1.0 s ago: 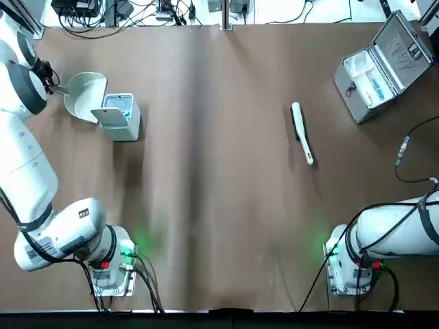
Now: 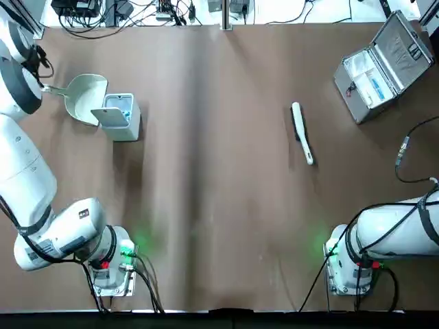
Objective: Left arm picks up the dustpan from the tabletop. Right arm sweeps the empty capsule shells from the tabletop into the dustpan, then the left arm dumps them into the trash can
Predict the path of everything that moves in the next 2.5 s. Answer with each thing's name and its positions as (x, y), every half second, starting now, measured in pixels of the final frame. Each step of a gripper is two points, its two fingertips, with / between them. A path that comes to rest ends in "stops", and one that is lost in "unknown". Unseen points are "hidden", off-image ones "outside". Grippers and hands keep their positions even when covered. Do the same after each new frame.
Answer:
left gripper: (43, 88)/(43, 78) (42, 47)/(42, 40) (47, 24)/(49, 19) outside outside outside

